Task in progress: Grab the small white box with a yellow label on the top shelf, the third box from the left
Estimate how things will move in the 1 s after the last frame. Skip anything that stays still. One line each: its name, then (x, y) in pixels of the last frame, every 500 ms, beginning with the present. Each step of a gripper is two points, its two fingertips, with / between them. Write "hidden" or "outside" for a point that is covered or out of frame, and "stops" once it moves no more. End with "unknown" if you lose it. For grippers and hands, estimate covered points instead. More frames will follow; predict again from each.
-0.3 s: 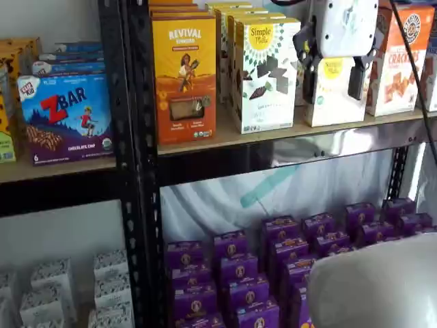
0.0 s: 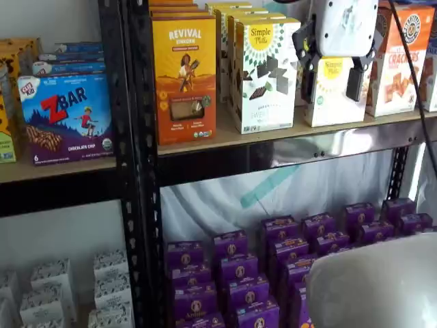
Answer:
white gripper with black fingers: (308, 102)/(353, 100) (312, 100)/(355, 95) (320, 88)/(358, 81)

